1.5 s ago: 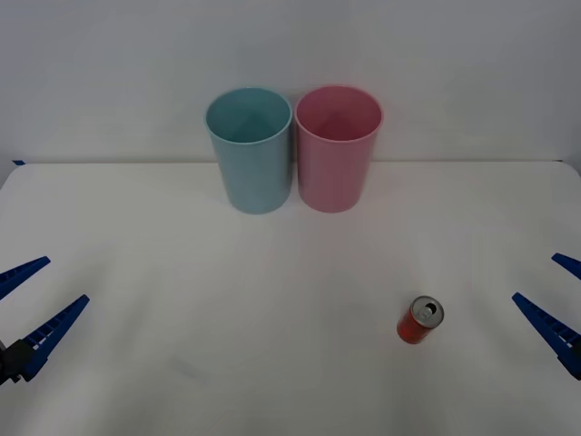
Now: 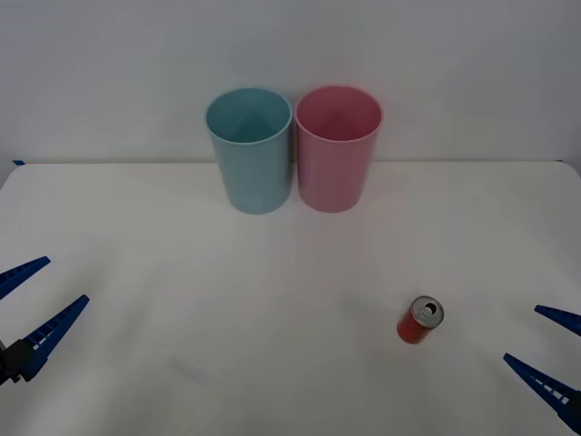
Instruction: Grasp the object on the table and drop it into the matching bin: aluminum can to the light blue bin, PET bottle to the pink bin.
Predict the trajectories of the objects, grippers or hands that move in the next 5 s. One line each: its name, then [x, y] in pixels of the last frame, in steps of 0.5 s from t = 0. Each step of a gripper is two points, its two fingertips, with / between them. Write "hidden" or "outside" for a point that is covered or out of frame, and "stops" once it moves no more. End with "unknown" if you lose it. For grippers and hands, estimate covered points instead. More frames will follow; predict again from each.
red aluminum can: [420, 320] [420, 320] [420, 320] [420, 320] [420, 320] [421, 320] [420, 317] [422, 306] [428, 283] [428, 242] [404, 187]
right gripper: [506, 356]/[536, 308] [474, 352]/[505, 305] [442, 349]/[474, 302] [412, 344]/[444, 299] [391, 334]/[424, 292] [389, 324]/[415, 294] [397, 318]/[415, 300] [403, 306]/[420, 293] [407, 283]/[424, 271] [405, 242]/[422, 232] [381, 187]/[399, 177]

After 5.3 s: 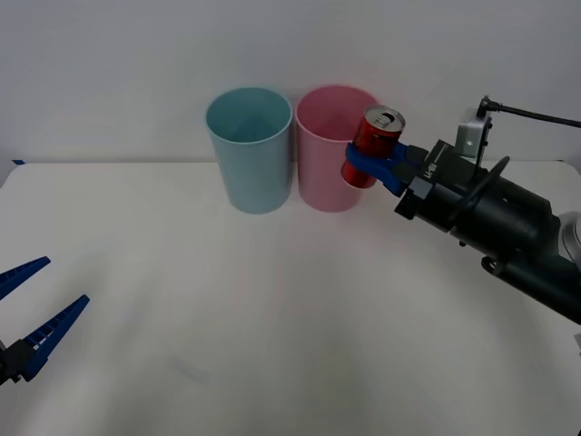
red aluminum can: [373, 146] [322, 114] [292, 93] [267, 76] [246, 63] [244, 75] hidden hidden hidden hidden hidden
right gripper: [350, 146]/[369, 136] [300, 116]/[319, 106] [271, 96]/[290, 86] [247, 78]/[267, 68] [226, 63]/[248, 52] [217, 64]/[256, 47] [210, 74]/[270, 43] [238, 119]/[289, 78] [288, 179]/[328, 126] [356, 226]/[389, 165] [425, 271]/[455, 207]

